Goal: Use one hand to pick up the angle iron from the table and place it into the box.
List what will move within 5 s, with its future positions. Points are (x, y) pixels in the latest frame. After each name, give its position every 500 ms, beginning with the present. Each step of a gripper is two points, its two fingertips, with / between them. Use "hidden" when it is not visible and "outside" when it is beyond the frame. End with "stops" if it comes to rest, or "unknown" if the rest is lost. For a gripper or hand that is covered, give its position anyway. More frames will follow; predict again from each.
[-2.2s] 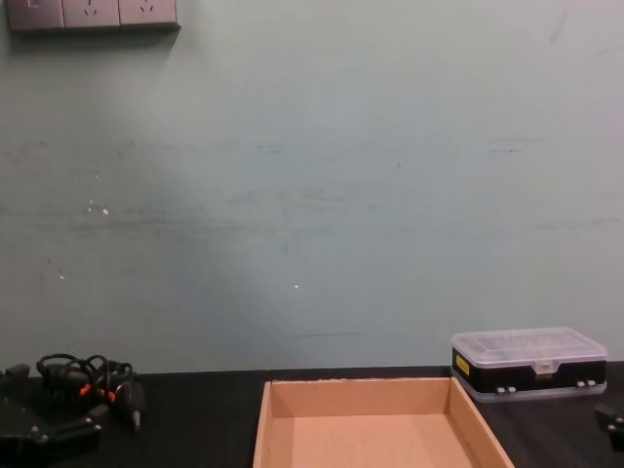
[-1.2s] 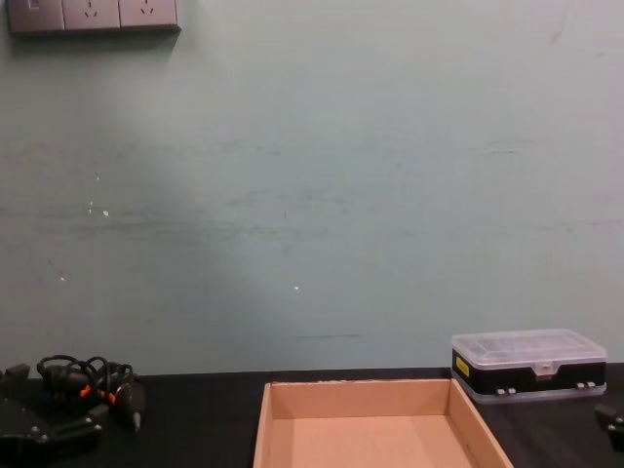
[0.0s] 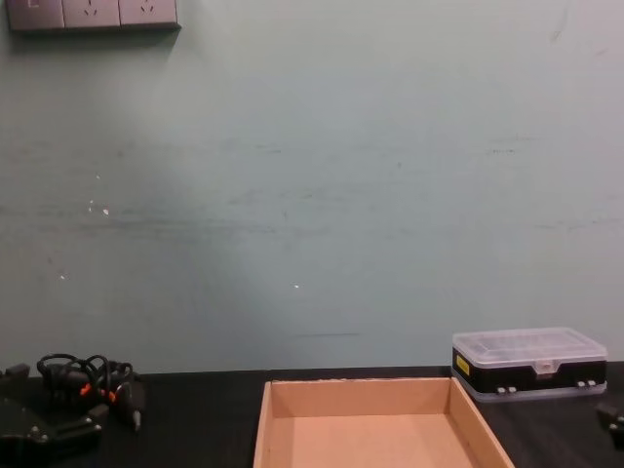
robot's right gripper: (606, 415)/outside outside outside outside outside outside outside outside outside outside outside

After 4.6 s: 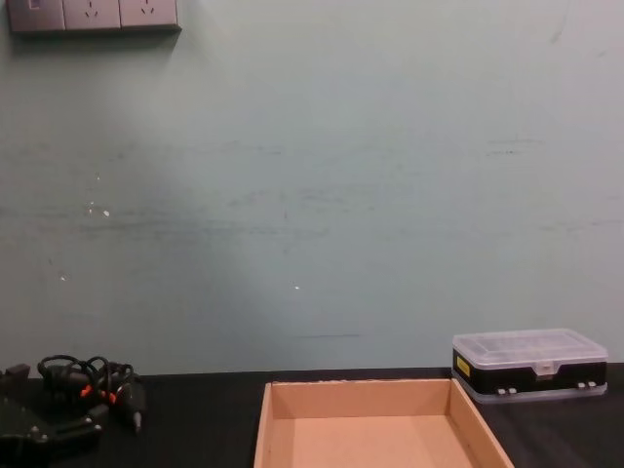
silver angle iron: hidden hidden hidden (529, 408) (468, 398) (435, 422) (430, 445) (432, 455) (435, 466) stops
robot's right gripper: outside outside outside (532, 390)/(549, 365) (457, 393)/(477, 371) (427, 420)/(446, 399) (422, 444)/(441, 421) (422, 455)/(445, 427) (424, 441)/(465, 393) (456, 403)/(498, 355) (508, 383)/(541, 325)

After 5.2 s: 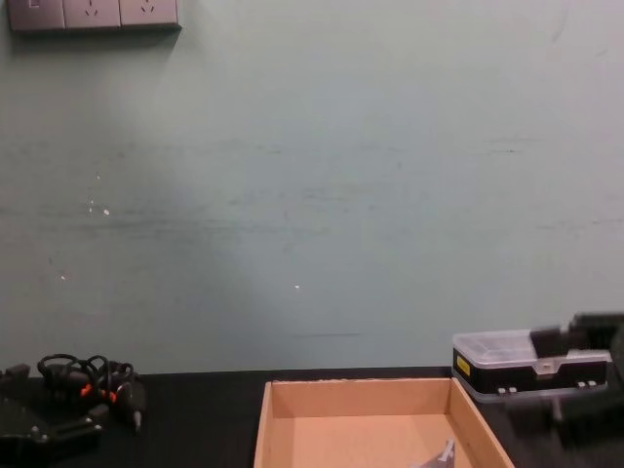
robot's right gripper: (516, 417)/(536, 347) outside outside outside outside outside outside outside outside (368, 405)/(394, 382) (357, 407)/(384, 389)

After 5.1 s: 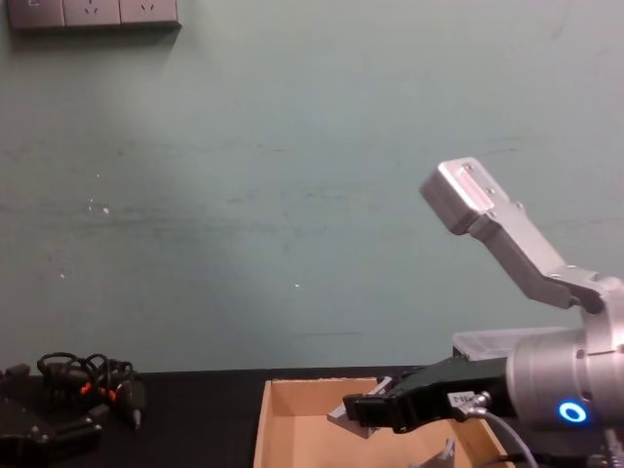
silver angle iron: (361, 409) (340, 431) (347, 463) stops
robot's right gripper: (353, 408)/(380, 390) (327, 428)/(353, 411) (324, 444)/(363, 416) (341, 415)/(398, 377) (390, 389)/(438, 342) outside/(465, 405) outside outside outside outside outside

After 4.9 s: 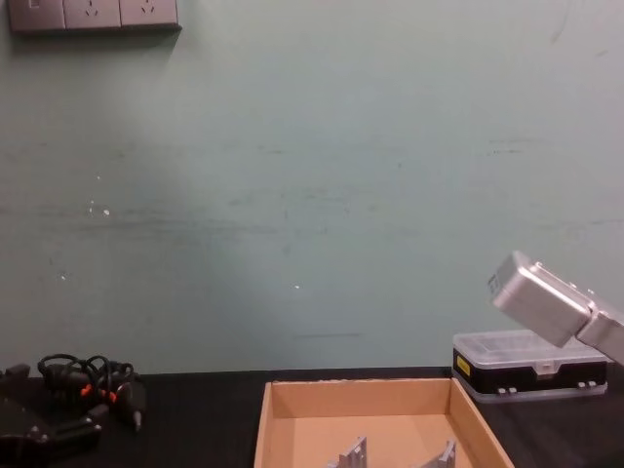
silver angle iron: hidden hidden hidden hidden hidden (419, 347) (402, 374) (393, 406) (396, 425) (400, 440) (400, 440)
robot's right gripper: outside outside outside outside (421, 449)/(431, 415) (413, 336)/(432, 313) (391, 370)/(410, 348) (381, 403)/(399, 381) (383, 422)/(403, 396) (377, 397)/(416, 349) (410, 333)/(460, 281)

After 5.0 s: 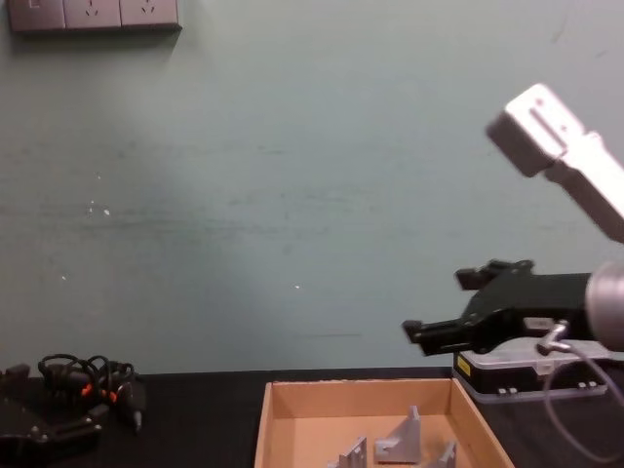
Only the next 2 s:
robot's right gripper: (410, 333)/(460, 281) (512, 326)/(572, 269) (547, 342)/(614, 289) (544, 341)/(610, 288) (543, 342)/(608, 289)

